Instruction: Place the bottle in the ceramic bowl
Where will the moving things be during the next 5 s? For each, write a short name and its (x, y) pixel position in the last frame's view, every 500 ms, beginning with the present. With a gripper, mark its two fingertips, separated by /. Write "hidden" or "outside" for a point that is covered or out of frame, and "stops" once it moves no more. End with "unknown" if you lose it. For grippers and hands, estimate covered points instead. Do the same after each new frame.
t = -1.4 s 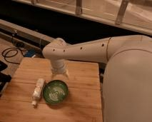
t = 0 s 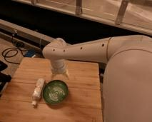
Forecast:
clear plastic bottle with white cap: (38, 92) (38, 92) (38, 92) (38, 92) (38, 92) (38, 92) (38, 92) (38, 92) (38, 92) (36, 89) (35, 86)
robot's right gripper: (53, 80)/(68, 79) (53, 80)/(68, 79) (50, 78)/(65, 76) (36, 77)/(51, 73) (36, 77)/(51, 73) (35, 81)/(49, 76) (33, 83)/(47, 79) (33, 87)/(46, 83) (36, 88)/(46, 85) (39, 86)/(40, 86) (34, 81)/(35, 81)

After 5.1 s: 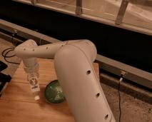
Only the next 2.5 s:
clear plastic bottle with white cap: (34, 86) (47, 78) (52, 87) (52, 86) (53, 86) (56, 86)
robot's right gripper: (33, 79)/(34, 79) (46, 71)/(47, 70) (51, 78)/(52, 78) (48, 80)/(56, 78) (44, 80)/(60, 77) (44, 80)/(60, 77)

